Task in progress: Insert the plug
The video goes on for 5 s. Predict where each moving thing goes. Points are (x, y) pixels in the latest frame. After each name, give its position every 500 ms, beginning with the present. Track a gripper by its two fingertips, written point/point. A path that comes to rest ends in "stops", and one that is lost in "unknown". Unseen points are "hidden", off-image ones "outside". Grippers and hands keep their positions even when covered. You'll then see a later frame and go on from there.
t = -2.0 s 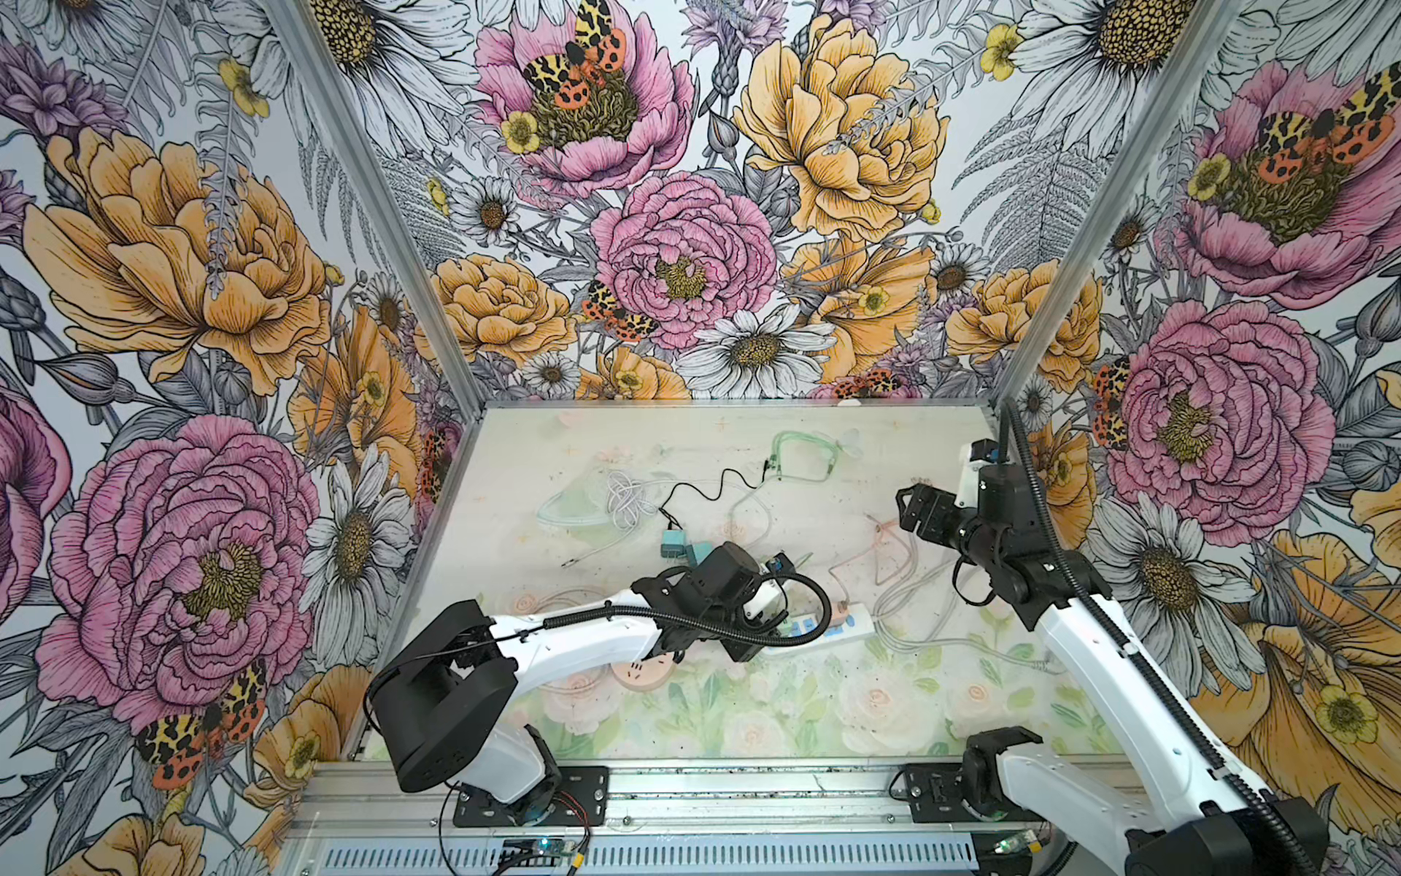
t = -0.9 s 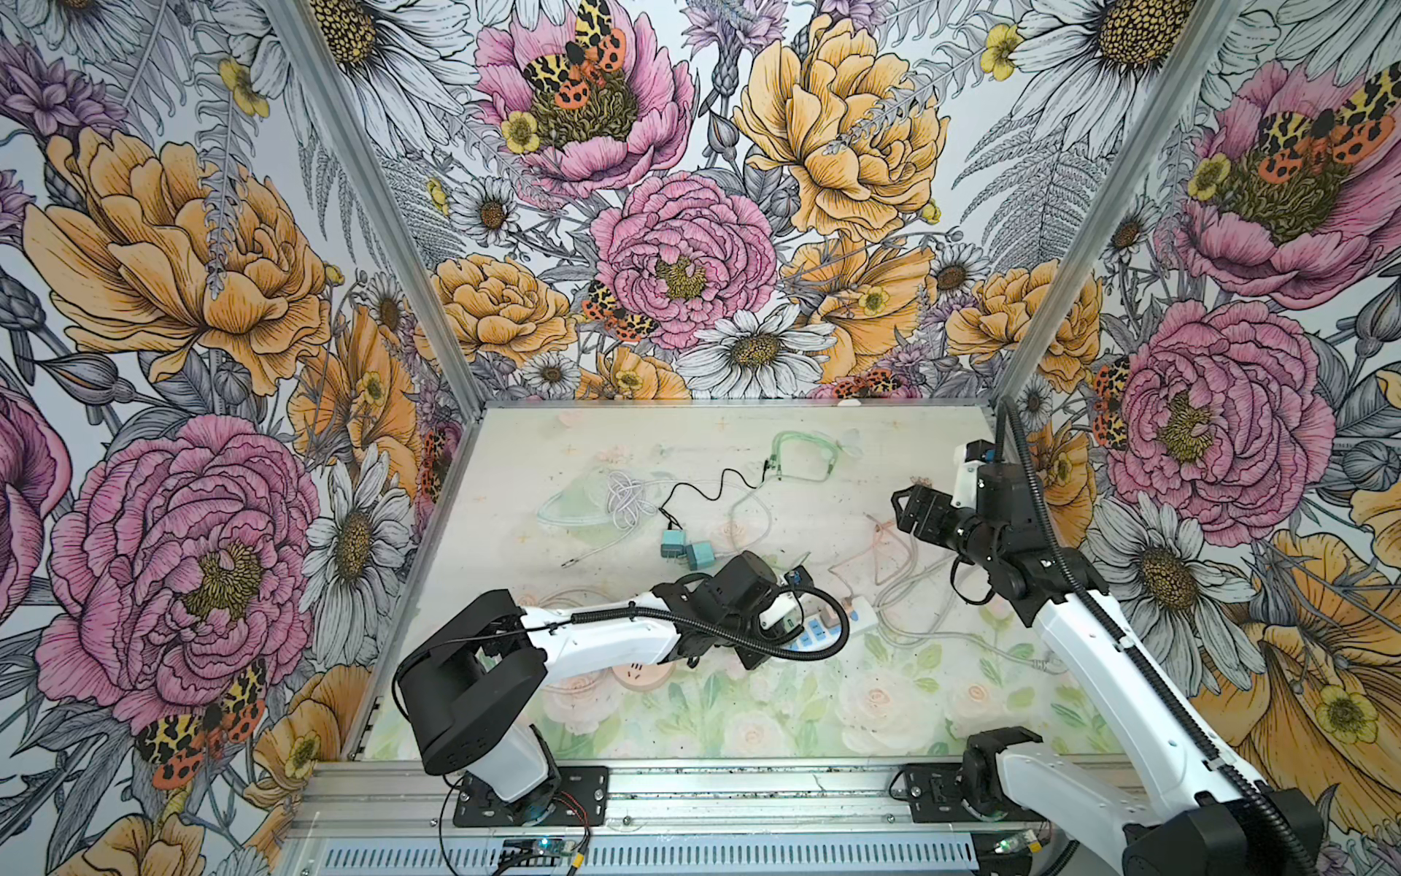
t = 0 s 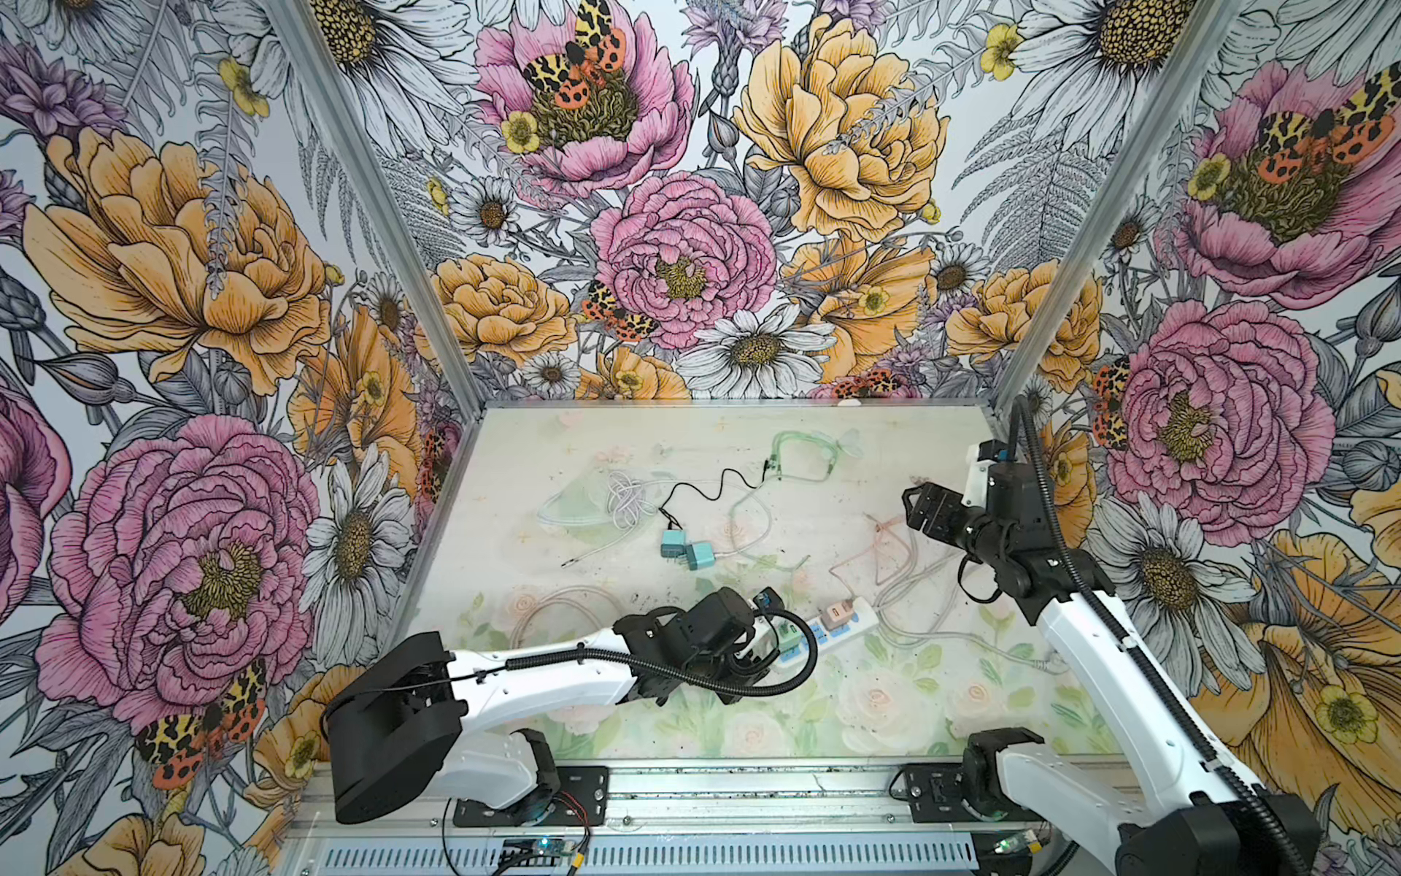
white power strip: (825, 633) (825, 633) (836, 627) (865, 608) (867, 600) (867, 600) (867, 600) (866, 600) (858, 600) (842, 602) (834, 602)
green charger plug: hidden (784, 644) (804, 627) (830, 597) (830, 587) (830, 587) (830, 587) (829, 587) (821, 587) (804, 592) (797, 593)
pink charger plug: (838, 615) (838, 615) (850, 610) (885, 593) (887, 587) (887, 587) (887, 587) (886, 587) (877, 587) (858, 585) (849, 585)
grey power cord: (941, 602) (941, 602) (949, 598) (970, 584) (972, 577) (972, 574) (972, 574) (970, 573) (959, 569) (941, 563) (933, 561)
left gripper: (766, 664)/(762, 639) (784, 661)/(775, 637) (800, 642)/(793, 620) (822, 612)/(818, 588) (806, 597)/(804, 574) (783, 596)/(781, 569) (776, 596)/(774, 570) (769, 601)/(766, 575) (755, 607)/(753, 580) stops
right gripper: (904, 495)/(908, 521) (915, 499)/(919, 523) (927, 499)/(932, 523) (937, 500)/(941, 524) (958, 528)/(966, 555) (999, 578)/(1015, 610) (994, 589)/(1011, 617) (977, 588)/(992, 614) (947, 577)/(965, 603) (928, 566)/(946, 592) (933, 560)/(951, 588)

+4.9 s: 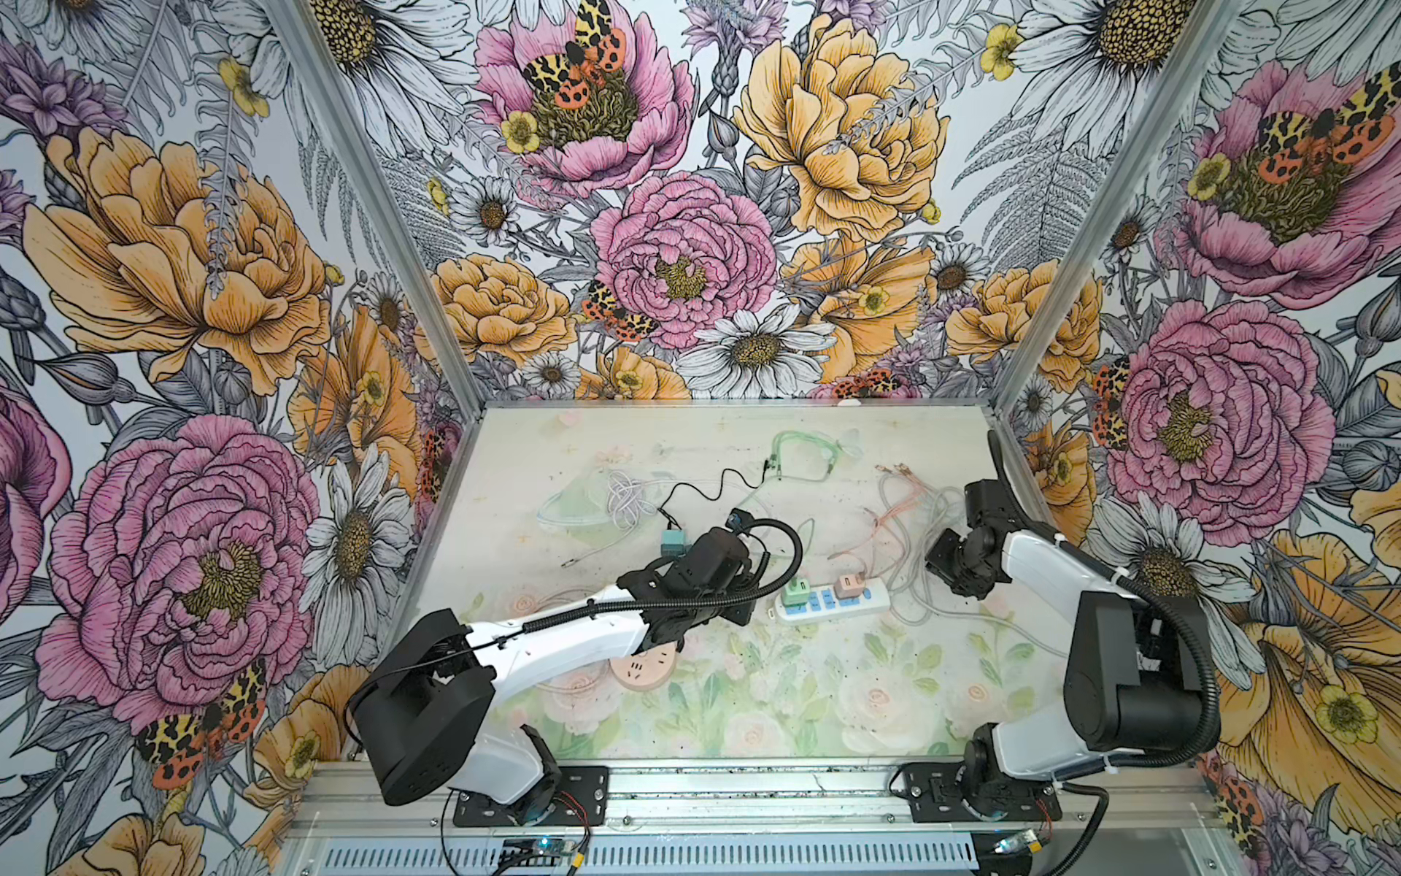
grey power cord: (933, 561) (933, 561) (933, 561) (933, 561) (933, 561) (933, 561) (933, 561) (933, 561) (924, 554) (908, 542) (903, 541)
left gripper: (755, 607)/(753, 580) (768, 602)/(766, 576) (773, 596)/(771, 572) (752, 580)/(755, 558) (743, 578)/(748, 556) (738, 578)/(742, 556) (737, 580)/(744, 558) (735, 580)/(741, 558) (731, 580)/(738, 558) (736, 577)/(744, 556) (745, 573)/(753, 553)
right gripper: (928, 558)/(946, 587) (965, 572)/(983, 598) (981, 585)/(998, 609) (970, 585)/(990, 609) (966, 577)/(984, 602) (972, 578)/(990, 604) (964, 588)/(982, 612) (956, 588)/(974, 613) (932, 563)/(951, 588) (906, 546)/(925, 567) (897, 555)/(915, 575)

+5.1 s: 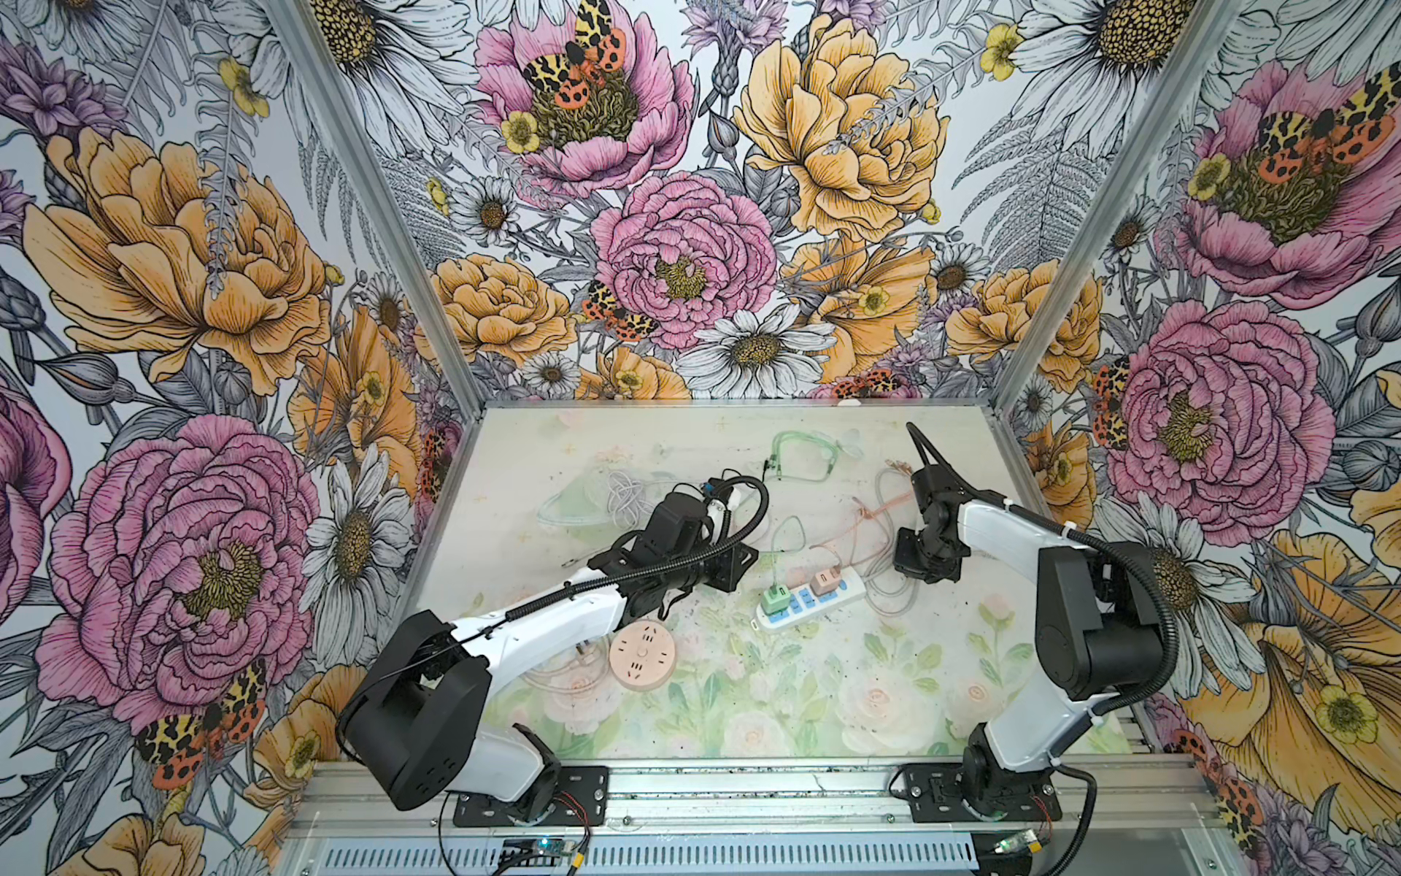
round pink socket: (641, 655) (641, 655) (641, 655) (641, 655) (641, 655) (641, 655) (641, 655) (641, 655) (644, 652) (655, 640) (666, 613)
left gripper: (746, 572)/(755, 552) (736, 572)/(740, 552) (749, 607)/(746, 585) (764, 613)/(762, 589) (766, 626)/(766, 602) (679, 574)/(674, 552) (644, 586)/(637, 564) (635, 641)/(628, 617) (634, 685)/(625, 659) (654, 667)/(643, 644) (682, 622)/(661, 613)
right gripper: (895, 556)/(913, 576) (902, 552)/(919, 569) (911, 534)/(917, 554) (913, 534)/(919, 554) (895, 537)/(902, 556) (856, 523)/(862, 547) (798, 517)/(807, 543) (789, 511)/(799, 538) (784, 506)/(795, 534) (787, 504)/(797, 532) (798, 502)/(809, 527)

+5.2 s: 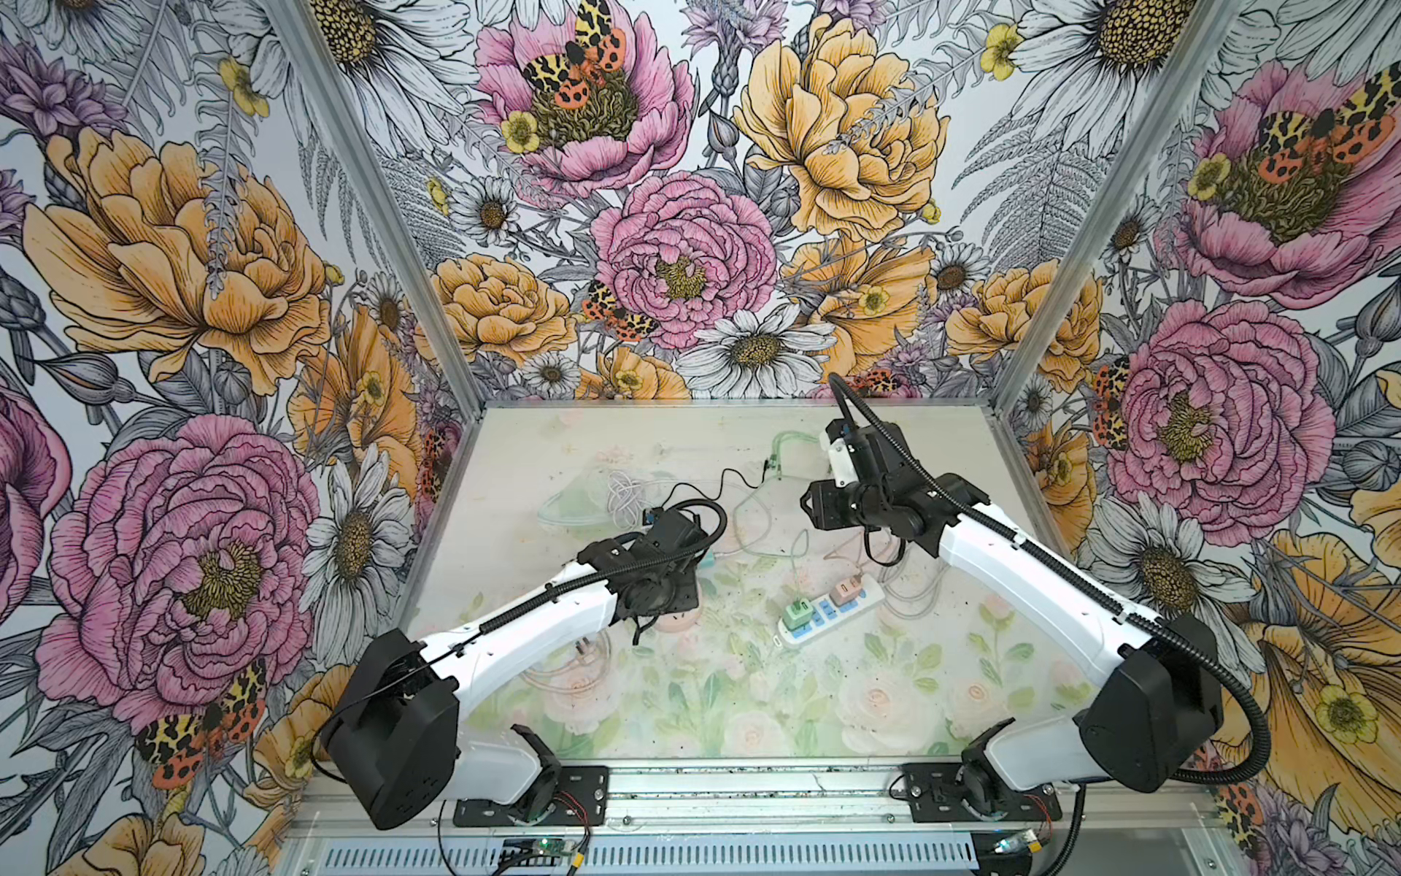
teal charger plug with black cable: hidden hidden hidden hidden hidden hidden hidden (665, 529) (682, 537) (690, 540) (698, 543)
left gripper: (692, 607)/(668, 602) (690, 553)/(662, 549) (690, 552)/(661, 547) (688, 553)/(662, 550) (685, 554)/(663, 552) (682, 558)/(660, 556) (677, 551)/(656, 546) (675, 539)/(656, 529) (688, 548)/(671, 535) (693, 552)/(677, 538) (698, 556)/(683, 541)
right gripper: (801, 502)/(812, 526) (799, 508)/(812, 532) (801, 508)/(812, 532) (799, 509)/(810, 533) (797, 510)/(808, 534) (784, 510)/(795, 533) (753, 511)/(762, 533) (712, 515)/(719, 536) (698, 524)/(707, 546) (695, 529)/(705, 550) (692, 534)/(703, 554)

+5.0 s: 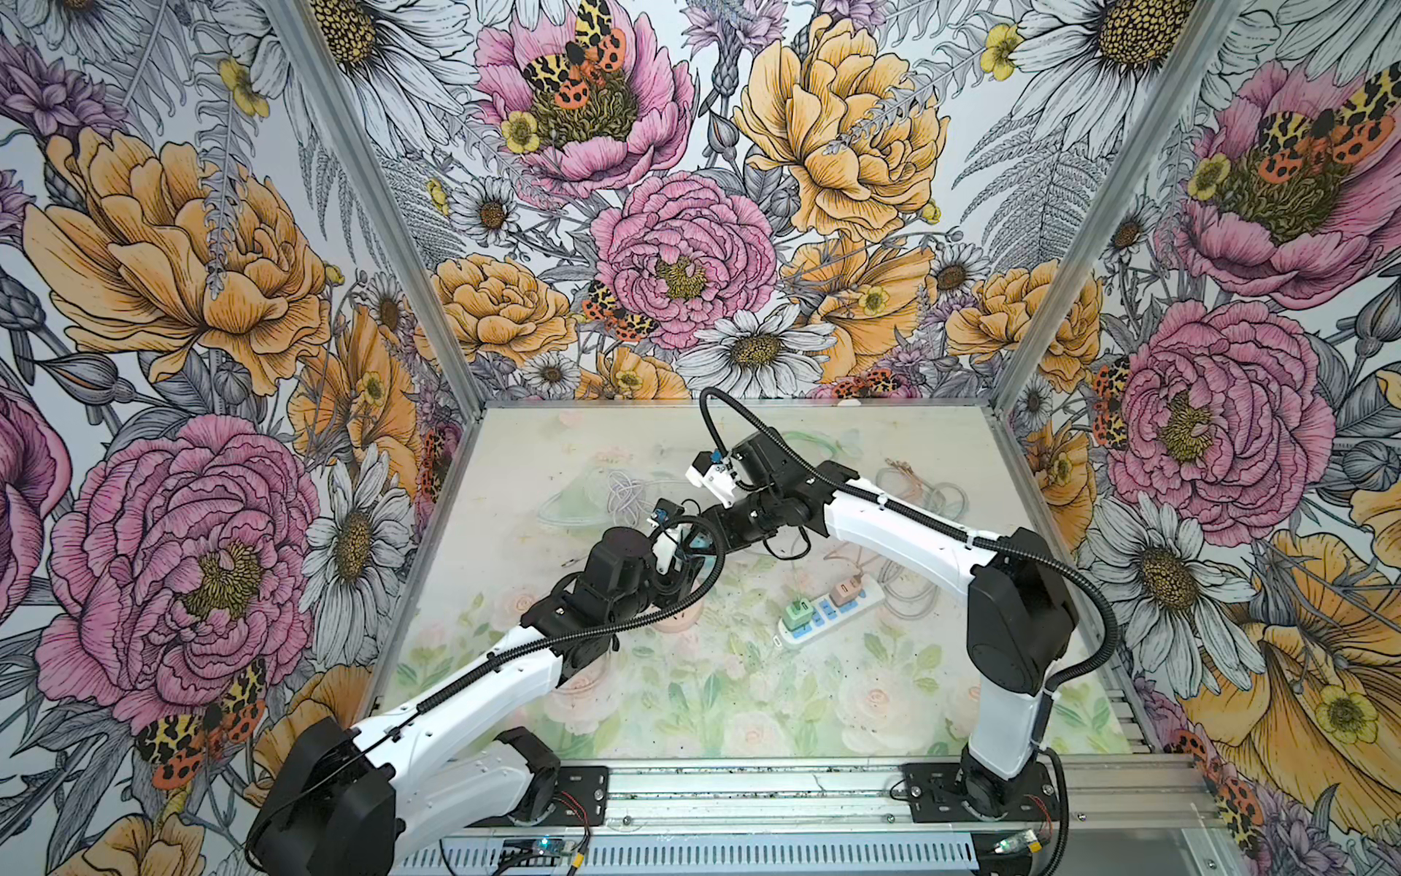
teal charger plug with black cable: (698, 543) (730, 514) (739, 510) (732, 502) (727, 504) (722, 504) (703, 525) (678, 553) (657, 580) stops
left gripper: (698, 556)/(683, 541) (666, 561)/(644, 542) (657, 562)/(640, 540) (707, 589)/(688, 571) (674, 576)/(668, 558) (698, 579)/(683, 562) (661, 566)/(645, 548) (600, 547)/(587, 528) (552, 532)/(541, 512) (552, 518)/(541, 502) (554, 517)/(543, 502)
right gripper: (692, 534)/(703, 554) (721, 505)/(732, 527) (728, 502)/(741, 523) (721, 493)/(734, 515) (716, 495)/(729, 517) (711, 495)/(724, 517) (692, 517)/(707, 536) (669, 547)/(685, 562) (648, 576)/(665, 587) stops

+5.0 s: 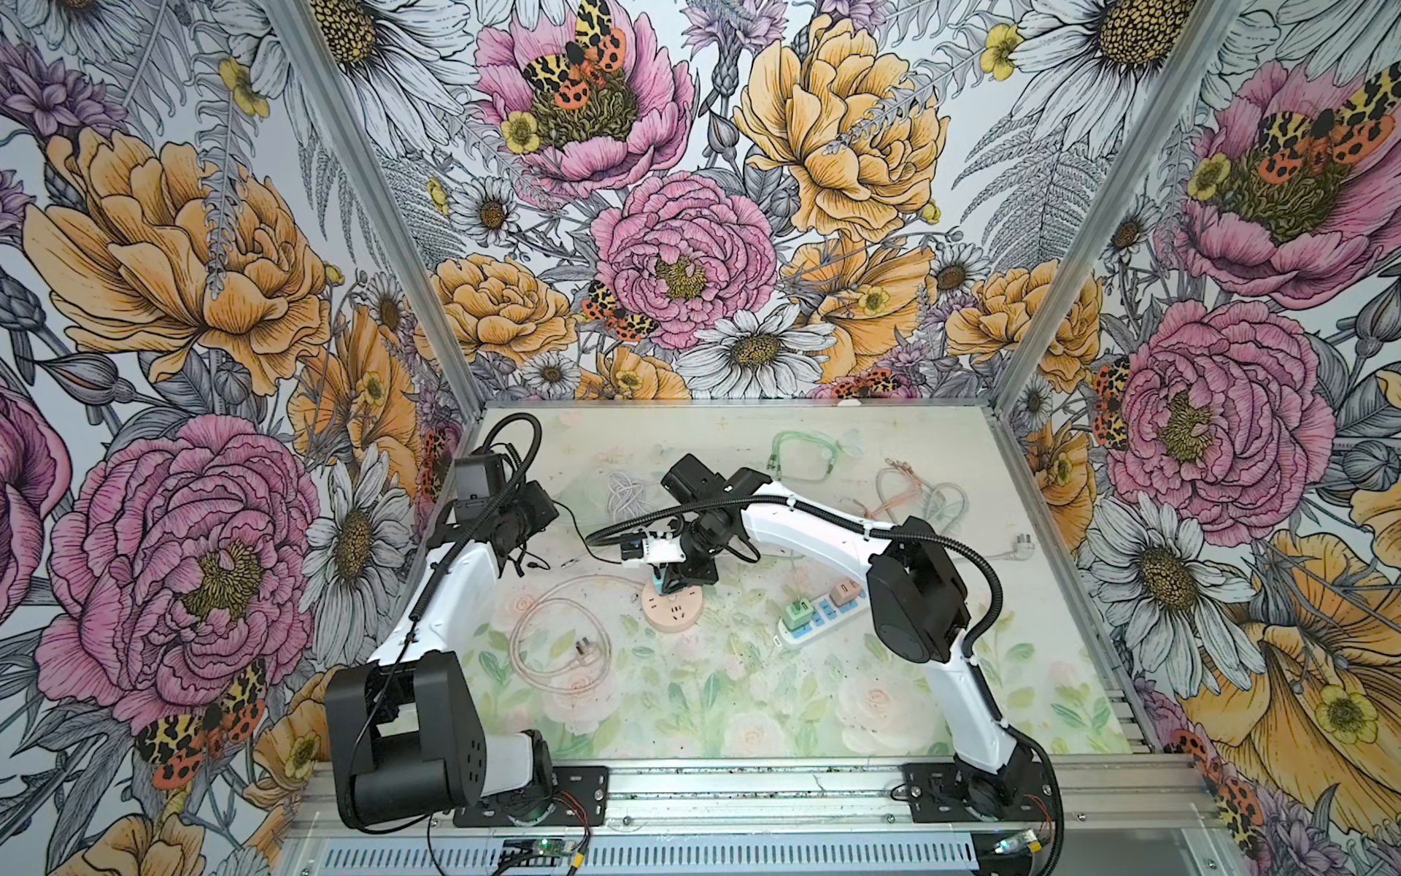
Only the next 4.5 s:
round pink socket: (672, 600) (672, 602) (672, 602) (670, 613) (664, 624) stops
teal charger plug with black cable: (663, 574) (659, 572) (659, 572) (659, 580) (658, 593) (656, 603) stops
right gripper: (655, 572)/(672, 583) (650, 570)/(668, 580) (650, 569)/(668, 580) (650, 578)/(668, 589) (649, 590)/(666, 601) (648, 600)/(665, 611) stops

